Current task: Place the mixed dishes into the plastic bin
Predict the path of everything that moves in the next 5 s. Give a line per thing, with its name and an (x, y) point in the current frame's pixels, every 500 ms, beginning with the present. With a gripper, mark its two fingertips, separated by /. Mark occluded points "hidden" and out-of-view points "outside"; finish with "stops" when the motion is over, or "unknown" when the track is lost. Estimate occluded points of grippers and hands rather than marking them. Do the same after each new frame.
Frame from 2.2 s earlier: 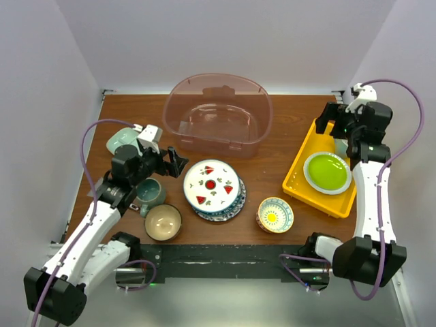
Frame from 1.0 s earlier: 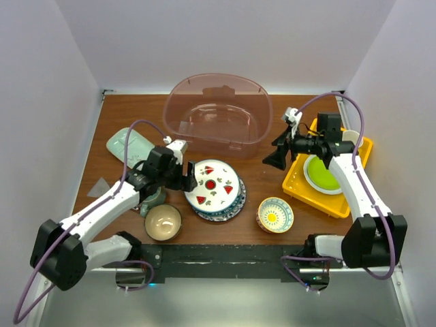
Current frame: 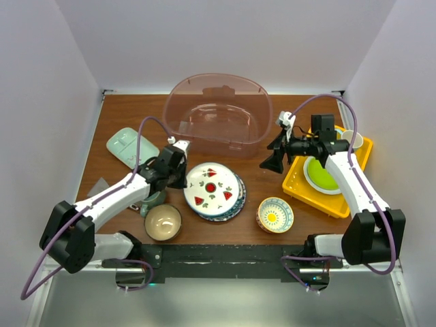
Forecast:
robot's left gripper: (184, 182)/(185, 182) (186, 181)/(188, 181) (190, 180)/(191, 180) stops
robot's right gripper: (259, 165)/(266, 148) (253, 173)/(258, 155) (243, 186)/(245, 167) (229, 212)/(224, 190) (229, 201)/(226, 178) (234, 193)/(234, 172) (236, 187)/(239, 169) (236, 184)/(243, 170) (227, 193)/(232, 176) (195, 216)/(197, 192) (197, 212)/(200, 192)

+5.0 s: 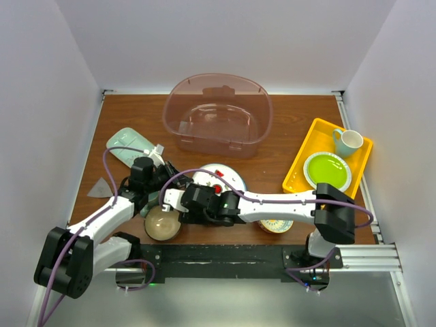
small white watermelon plate: (219, 190) (218, 187) (216, 183) (213, 187) (210, 187) (212, 187) (216, 173) (222, 146) (231, 108) (231, 109) (231, 120)
robot's left gripper: (191, 180)/(192, 180) (191, 179)/(192, 179) (188, 181)/(192, 178) (187, 186)/(196, 177) (192, 182)/(192, 181) (192, 182)/(193, 182) (194, 173)/(195, 173) (201, 140)/(202, 140) (211, 103)/(212, 103) (214, 108)/(215, 108) (215, 115)/(216, 114)
robot's right gripper: (197, 212)/(200, 192) (201, 206)/(201, 201) (205, 200)/(205, 200) (203, 199)/(203, 199) (201, 201)/(201, 200) (213, 204)/(211, 184) (245, 171)/(247, 149) (259, 149)/(272, 131) (260, 150)/(275, 134) stops

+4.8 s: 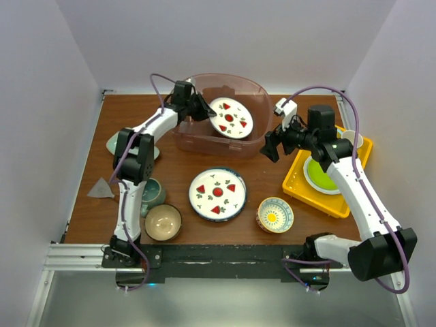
robot's left gripper: (214, 114)/(216, 114) (216, 118)/(218, 117) (211, 120)/(223, 114) (204, 108)/(218, 104) (196, 99)/(212, 96) (176, 94)/(196, 95) (164, 123)/(185, 130) (160, 144)/(181, 152) (155, 143)/(177, 149) (151, 143)/(174, 148) (150, 143)/(173, 148)
robot's right gripper: (260, 150)/(276, 134) (261, 150)/(277, 134) (261, 150)/(277, 133) (262, 150)/(278, 134) (260, 152)/(275, 135) (256, 166)/(263, 144) (259, 177)/(257, 152) (241, 194)/(232, 169) (224, 210)/(213, 186) (222, 228)/(211, 205) (223, 225)/(217, 208)

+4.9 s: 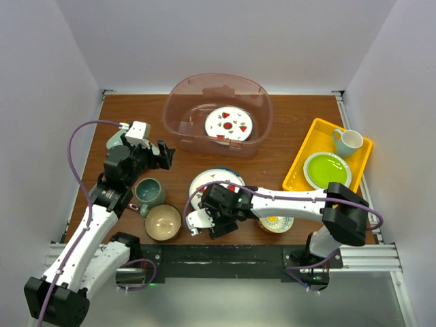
large white watermelon plate: (217, 193) (214, 190) (211, 186) (210, 184) (210, 182) (211, 182) (212, 181) (213, 181) (213, 180) (214, 179) (213, 175)
plate with green lettered rim: (217, 192) (214, 188) (212, 185) stops
robot's left gripper: (150, 143)/(173, 148) (150, 143)/(173, 148) (149, 143)/(173, 148) (150, 144)/(173, 148) (154, 146)/(176, 150) (161, 150)/(182, 152) (169, 159)/(187, 157) (170, 163)/(188, 160) (171, 169)/(189, 163) (179, 180)/(194, 167) (183, 188)/(196, 171)
robot's right gripper: (223, 226)/(216, 208) (221, 218)/(218, 210) (213, 205)/(212, 204) (215, 198)/(215, 197) (217, 197)/(217, 196) (218, 196)/(218, 195) (219, 196)/(219, 195) (221, 196)/(221, 195) (222, 195)/(222, 194) (224, 193)/(224, 192) (219, 185)/(219, 184)

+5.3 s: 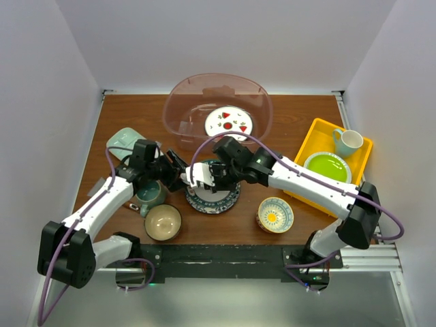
large white watermelon plate: (211, 175) (211, 175) (213, 178) (217, 173) (226, 143) (232, 118) (234, 107) (232, 108) (229, 116) (228, 119) (227, 121)
robot's left gripper: (190, 183)/(197, 172) (192, 177)/(193, 176) (193, 177)/(194, 176) (196, 169)/(197, 169) (204, 136)/(205, 136) (211, 108)/(212, 108) (215, 102)/(216, 102) (215, 102)/(216, 102) (212, 112)/(213, 112) (212, 115)/(213, 115) (211, 116)/(216, 114)
robot's right gripper: (214, 187)/(214, 186) (214, 190)/(213, 189) (235, 208)/(225, 183) (257, 175)/(260, 148) (266, 156)/(278, 135) (268, 159)/(280, 140) stops

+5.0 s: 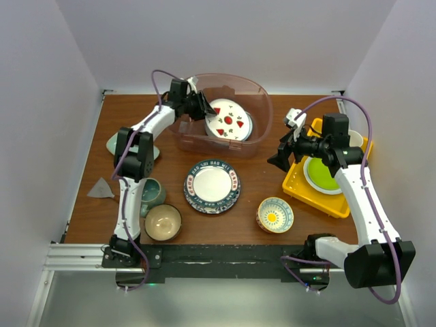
robot's left gripper: (211, 116)/(216, 114) (206, 117)/(216, 114) (205, 121)/(217, 120) (204, 121)/(218, 122) (202, 119)/(217, 121) (193, 97)/(212, 100) (170, 98)/(194, 100) (159, 115)/(183, 119) (151, 140)/(175, 146) (145, 140)/(170, 144) (143, 141)/(169, 144)
robot's right gripper: (268, 160)/(280, 140) (268, 160)/(280, 140) (268, 160)/(280, 140) (268, 160)/(280, 140) (268, 160)/(280, 140) (268, 160)/(280, 140) (267, 163)/(276, 142) (263, 166)/(268, 142) (232, 185)/(228, 160) (219, 207)/(208, 183) (217, 207)/(208, 183)

